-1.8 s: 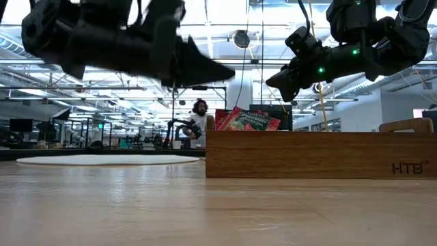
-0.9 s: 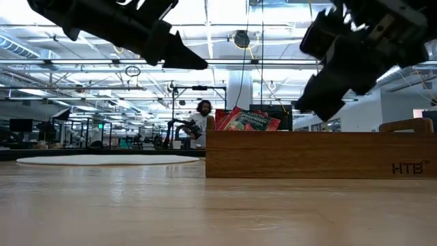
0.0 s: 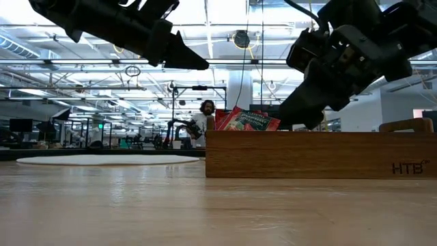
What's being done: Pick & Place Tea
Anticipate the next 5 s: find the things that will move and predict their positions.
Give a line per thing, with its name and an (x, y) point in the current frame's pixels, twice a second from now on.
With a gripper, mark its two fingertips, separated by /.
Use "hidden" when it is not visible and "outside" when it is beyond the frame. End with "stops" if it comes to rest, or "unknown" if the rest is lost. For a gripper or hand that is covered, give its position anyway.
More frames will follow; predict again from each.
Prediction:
wooden tea box: (322, 153) (322, 153) (321, 153) (321, 153) (319, 153) (316, 153) stops
red strawberry tea packet: (246, 137) (246, 137) (242, 138) (240, 132) (240, 124) (241, 116) (240, 105) (236, 111) (234, 124) (237, 140) (237, 140)
robot's left gripper: (210, 65)/(211, 66) (210, 65)/(211, 66) (210, 65)/(212, 65) (210, 65)/(212, 65) (210, 65)/(212, 65) (211, 64)/(212, 64) (211, 63)/(212, 63) (212, 58)/(214, 57) stops
robot's right gripper: (276, 112)/(272, 122) (274, 114)/(270, 123) (268, 121)/(265, 128) (264, 122)/(264, 122) (259, 126)/(259, 126) (260, 104)/(260, 104) (262, 92)/(262, 92) (260, 93)/(260, 93) (255, 110)/(255, 110) (252, 109)/(251, 108) (253, 107)/(252, 102)

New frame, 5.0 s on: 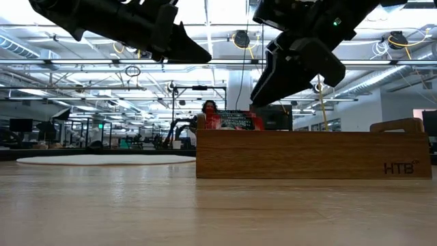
red strawberry tea packet: hidden hidden hidden hidden hidden hidden (256, 82) (261, 79) (262, 80) (264, 80) (266, 61)
robot's left gripper: (212, 60)/(214, 59) (205, 109)/(215, 102) (227, 140)/(238, 142) (217, 157)/(229, 160) (218, 164)/(226, 166) (224, 127)/(224, 127) (256, 85)/(256, 86) (259, 83)/(259, 84) (263, 83)/(263, 84) (263, 84)/(263, 85) (249, 50)/(252, 50)
robot's right gripper: (253, 107)/(252, 102) (276, 104)/(277, 98) (285, 81)/(288, 77) (292, 80)/(296, 76) (292, 79)/(296, 75) (288, 77)/(290, 76) (279, 78)/(278, 82) (271, 76)/(271, 81) (264, 73)/(263, 79) (262, 78)/(262, 78) (266, 55)/(266, 55)

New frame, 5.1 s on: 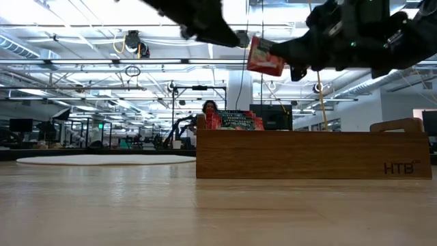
red strawberry tea packet: (266, 57) (249, 68) (233, 121) (237, 122) (238, 122) (238, 122) (238, 122) (238, 123) (238, 139) (236, 144) (237, 144)
robot's left gripper: (238, 45)/(240, 45) (214, 37)/(215, 35) (215, 32)/(216, 30) (215, 33)/(216, 30) (217, 28)/(218, 25) outside (259, 100)/(268, 99) (240, 125)/(244, 128) (244, 129)/(250, 132) (230, 153)/(234, 156) (238, 155)/(247, 152)
robot's right gripper: (268, 48)/(268, 48) (242, 62)/(242, 62) (233, 105)/(233, 105) (234, 106)/(233, 104) (237, 49)/(236, 49) (307, 27)/(300, 33) (325, 22)/(316, 29) (331, 19)/(321, 27) stops

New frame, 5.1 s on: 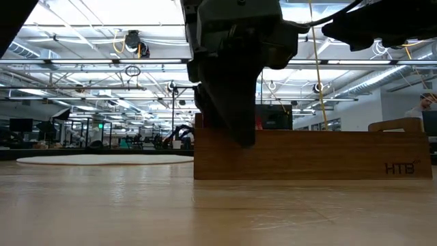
wooden tea box: (313, 153) (309, 152) (302, 152) (298, 152) (295, 152) stops
robot's left gripper: (240, 155)/(250, 151) (242, 178)/(254, 180) (234, 168)/(245, 174) (247, 132)/(256, 131) (257, 42)/(266, 34) (249, 41)/(250, 33) (215, 45)/(213, 35) (212, 53)/(208, 45) (212, 56)/(208, 49) (212, 61)/(209, 47) (210, 66)/(215, 46)
robot's right gripper: (331, 21)/(322, 28) (331, 21)/(322, 28) (331, 21)/(322, 28) (331, 21)/(322, 28) (328, 38)/(321, 43) (300, 78)/(301, 78) (298, 124)/(295, 121) (309, 157)/(305, 152) (311, 164)/(309, 162) (302, 131)/(302, 131) (251, 77)/(251, 77)

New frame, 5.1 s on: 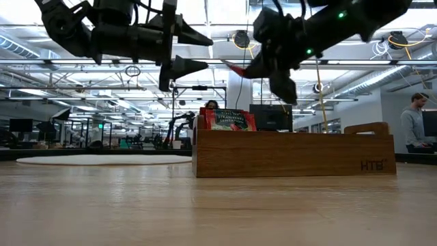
red strawberry tea packet: (237, 69) (227, 63) (226, 64) (226, 63) (213, 45) (216, 56) (232, 100) (233, 118) (232, 121) stops
robot's left gripper: (210, 64)/(215, 43) (208, 66)/(214, 44) (221, 59)/(229, 39) (226, 56)/(226, 55) (214, 36)/(214, 36) (222, 40)/(222, 40) (233, 95)/(233, 95) (233, 108)/(233, 107) (235, 90)/(235, 84) (215, 38)/(215, 26) (205, 58)/(208, 53)
robot's right gripper: (244, 75)/(244, 75) (234, 70)/(234, 70) (234, 72)/(234, 72) (234, 74)/(234, 74) (243, 82)/(245, 80) (241, 64)/(244, 63) (242, 64)/(244, 64) (242, 65)/(244, 64) (244, 71)/(246, 69) (248, 82)/(250, 79) (284, 142)/(285, 136)

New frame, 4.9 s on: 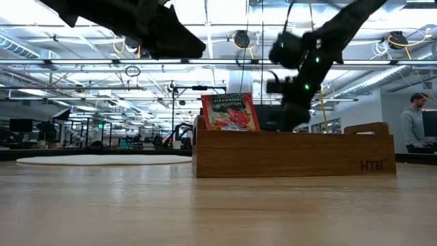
red strawberry tea packet: hidden hidden hidden hidden (247, 103) (243, 91) (236, 74) (234, 70) (231, 46) (229, 65) (230, 98)
robot's left gripper: (205, 54)/(208, 49) (203, 71)/(208, 67) (200, 79)/(204, 75) (198, 82)/(202, 78) (199, 80)/(205, 73) (206, 82)/(217, 66) (225, 73)/(234, 51) (229, 68)/(233, 58) (227, 30)/(227, 29) (224, 41)/(224, 41) (233, 92)/(233, 92)
robot's right gripper: (278, 136)/(279, 130) (283, 155)/(283, 149) (284, 166)/(284, 162) (288, 165)/(288, 165) (259, 113)/(259, 113) (237, 75)/(237, 75) (235, 79)/(235, 79) (232, 79)/(232, 79) (247, 87)/(248, 85) (271, 80)/(272, 79) (269, 78)/(270, 77)

